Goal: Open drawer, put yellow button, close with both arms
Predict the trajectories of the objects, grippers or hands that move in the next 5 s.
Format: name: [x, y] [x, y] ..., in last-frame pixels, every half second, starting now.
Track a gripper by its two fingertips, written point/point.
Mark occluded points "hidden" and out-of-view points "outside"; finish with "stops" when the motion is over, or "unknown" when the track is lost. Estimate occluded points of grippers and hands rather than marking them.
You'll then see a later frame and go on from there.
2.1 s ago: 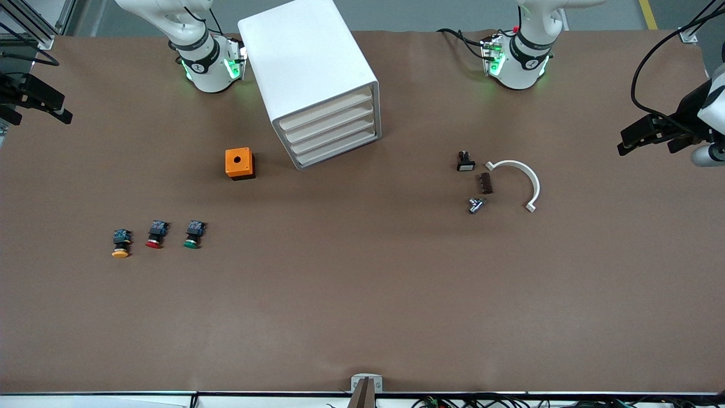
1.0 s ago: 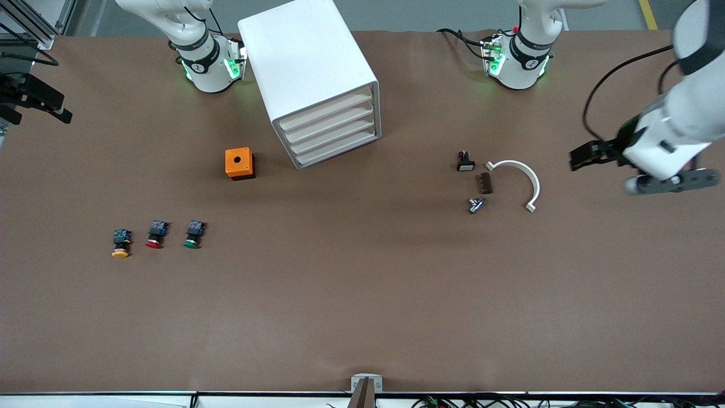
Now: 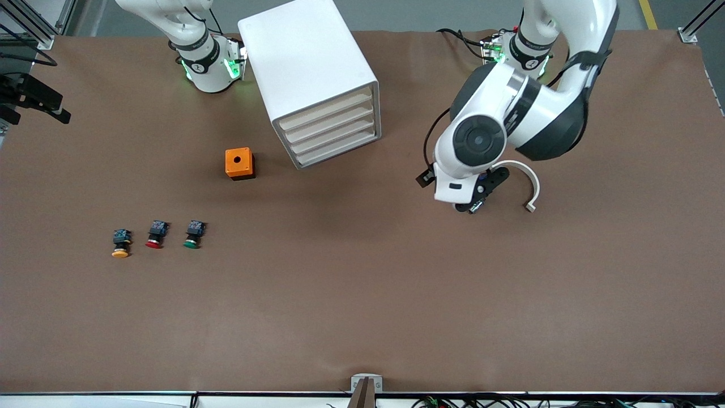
white drawer: [310, 70] [310, 70] [310, 70] [310, 70] [310, 70] [310, 70] [310, 70] [310, 70] [312, 73] [316, 82] [322, 96]
robot's left gripper: [428, 175]/[457, 152] [395, 174]/[414, 144] [371, 167]/[381, 135] [356, 158]/[361, 129] [347, 125]/[351, 107] [348, 115]/[351, 98] [346, 106]/[348, 93] [345, 100]/[346, 94] [346, 98]/[346, 95] [350, 106]/[350, 103] [365, 131]/[365, 128]
robot's right gripper: [20, 120]/[67, 120] [31, 135]/[76, 135] [61, 185]/[100, 186] [56, 217]/[94, 216] [73, 241]/[107, 239] [83, 245]/[116, 243] [91, 239]/[122, 235] [101, 238]/[132, 232] [107, 238]/[136, 232] [115, 240]/[136, 234] [118, 241]/[131, 238]

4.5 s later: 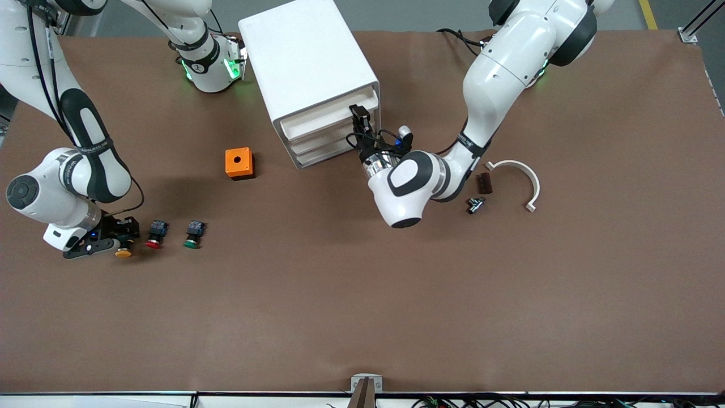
yellow push button: [125, 244] [119, 238] [114, 233] [141, 201] [207, 167] [276, 138] [317, 132] [339, 133] stops
white drawer: [316, 83] [323, 97] [329, 112] stops
robot's left gripper: [351, 107]/[351, 104] [365, 132]/[365, 130] [369, 140]/[369, 136] [369, 152]/[373, 134] [371, 170]/[386, 143] [381, 190]/[402, 162] [385, 214]/[411, 192] [379, 221]/[407, 201] [366, 210]/[394, 190] stops
robot's right gripper: [116, 240]/[135, 235] [117, 241]/[130, 238] [105, 228]/[119, 227] [142, 186]/[156, 191] [214, 150]/[227, 158] [283, 124]/[294, 134] [323, 121]/[333, 131] [345, 123]/[353, 134] [348, 121]/[355, 132] [343, 114]/[360, 138] [317, 118]/[345, 138]

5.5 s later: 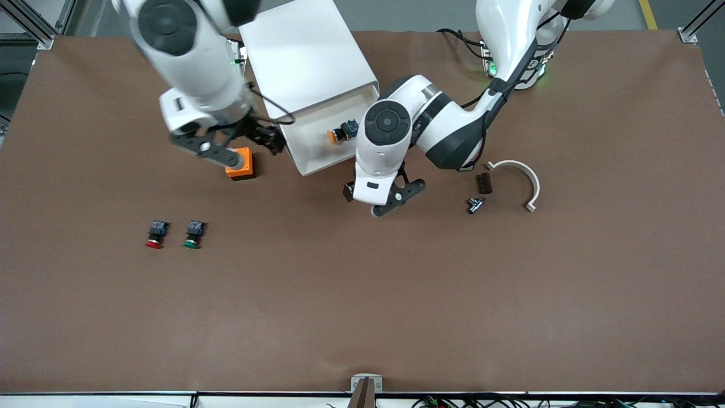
white drawer: [331, 116] [328, 110] [325, 104] [322, 96] [317, 85] [312, 73] stops
robot's left gripper: [356, 195]/[385, 177] [344, 177]/[374, 161] [336, 165]/[366, 151] [327, 149]/[357, 137] [319, 135]/[350, 123] [316, 125]/[345, 114] [316, 125]/[345, 114] [319, 133]/[349, 121] [353, 168]/[383, 150] [391, 190]/[420, 168] [497, 171]/[533, 155]
robot's right gripper: [236, 136]/[274, 150] [126, 163]/[168, 166] [79, 170]/[122, 170] [64, 171]/[107, 170] [61, 171]/[104, 171] [21, 153]/[68, 155] [23, 142]/[69, 143] [29, 126]/[74, 127] [25, 125]/[71, 126] stops

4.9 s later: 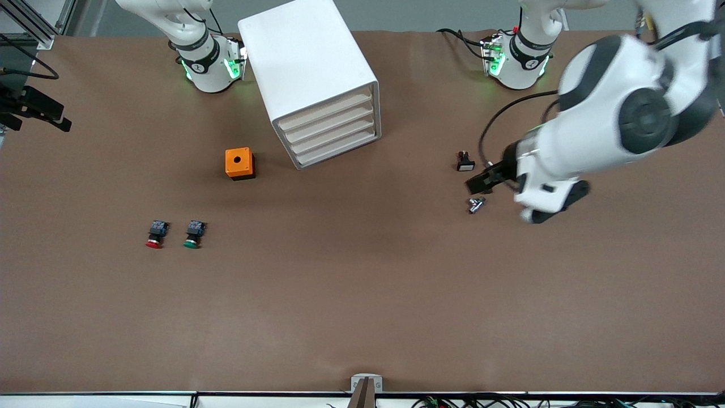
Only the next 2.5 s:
robot's left gripper: [470, 184]/[504, 165] [554, 147]/[594, 140] [584, 141]/[625, 137] [590, 132]/[631, 130] [609, 135]/[653, 133] [628, 131]/[675, 128]

